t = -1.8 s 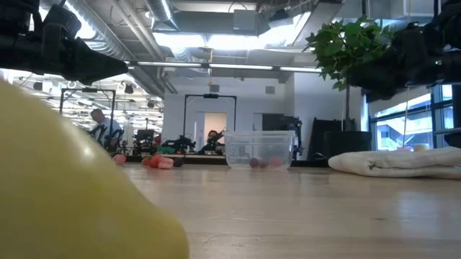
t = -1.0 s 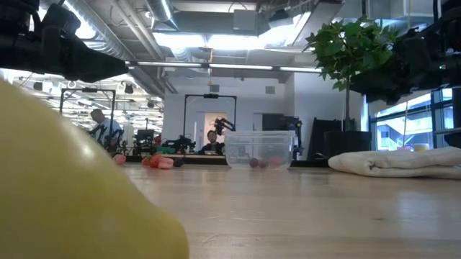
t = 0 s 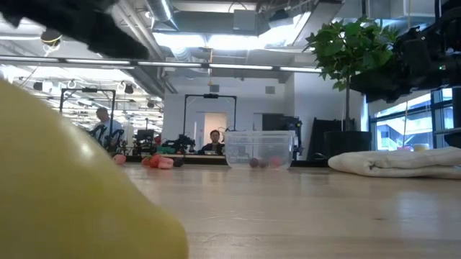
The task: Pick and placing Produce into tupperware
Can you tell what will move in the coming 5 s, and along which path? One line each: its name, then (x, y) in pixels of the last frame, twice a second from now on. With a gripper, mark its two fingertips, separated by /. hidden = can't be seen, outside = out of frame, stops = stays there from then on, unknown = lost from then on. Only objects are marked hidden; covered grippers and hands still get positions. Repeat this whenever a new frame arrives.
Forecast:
robot's left gripper: (151, 58)/(150, 54) (180, 87)/(183, 86) (183, 125)/(183, 126) (183, 144)/(182, 147) (179, 155)/(178, 159) (179, 155)/(180, 159) (181, 156)/(181, 160) (179, 164)/(180, 168) (175, 167)/(176, 170) (177, 167)/(177, 169) (179, 163)/(179, 164)

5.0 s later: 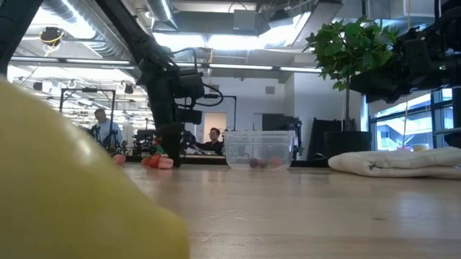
dark cherry: (176, 163) (228, 106) (252, 97) (249, 118) (249, 115) (249, 118) (246, 131) (245, 142) stops
robot's left gripper: (178, 164)/(178, 165) (231, 111)/(232, 108) (256, 97)/(257, 97) (248, 124)/(251, 124) (248, 112)/(251, 111) (251, 120)/(253, 119) (246, 135)/(249, 135) (246, 145)/(249, 145) stops

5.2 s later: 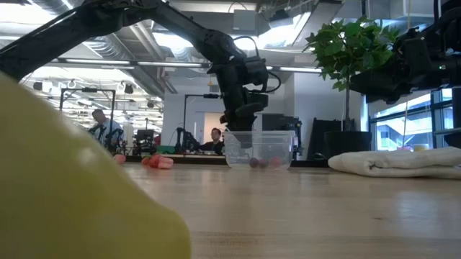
dark cherry: (246, 144) (246, 144) (246, 144) (240, 153) (235, 161) stops
robot's left gripper: (246, 146)/(249, 147) (246, 146)/(249, 147) (246, 146)/(249, 147) (246, 146)/(249, 146) (246, 146)/(250, 146) (246, 137)/(248, 137) (228, 82)/(229, 81) (200, 89)/(202, 85) (193, 98)/(195, 95) (173, 127)/(172, 126) (174, 145)/(171, 145)

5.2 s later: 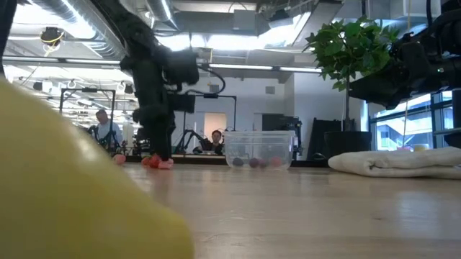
pink berry: (166, 163) (166, 163) (178, 149) (197, 126) (217, 111) (238, 110) (259, 109) (253, 126) (247, 143) stops
red strawberry: (157, 161) (145, 161) stops
robot's left gripper: (170, 160)/(166, 161) (167, 168)/(164, 170) (166, 169)/(165, 170) (169, 163)/(168, 162) (243, 85)/(243, 80) (260, 67)/(262, 65) (261, 114)/(263, 113) (251, 147)/(253, 147) (247, 150)/(249, 151) stops

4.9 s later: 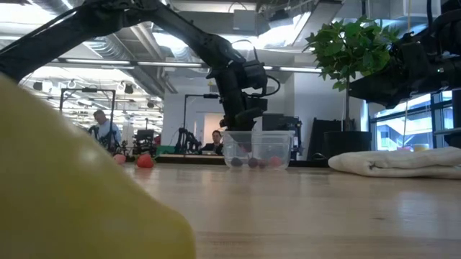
pink berry: (246, 147) (246, 147) (245, 152) (244, 157) (243, 160) stops
robot's left gripper: (246, 151)/(249, 151) (246, 151)/(249, 151) (246, 151)/(249, 151) (246, 151)/(249, 151) (250, 126)/(252, 125) (224, 74)/(225, 73) (178, 99)/(178, 96) (155, 137)/(149, 137) (153, 150)/(147, 151) (149, 157)/(143, 159) (149, 160)/(144, 162)

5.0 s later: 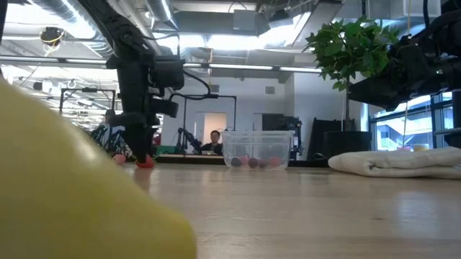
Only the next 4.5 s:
red strawberry: (145, 161) (145, 161) (144, 161) (158, 147) (195, 112) (220, 111) (235, 132) (248, 149) stops
robot's left gripper: (149, 160)/(144, 162) (148, 162)/(143, 164) (147, 166)/(143, 168) (146, 166)/(143, 168) (189, 129)/(189, 127) (242, 98)/(244, 98) (256, 140)/(258, 141) (249, 153)/(251, 154) stops

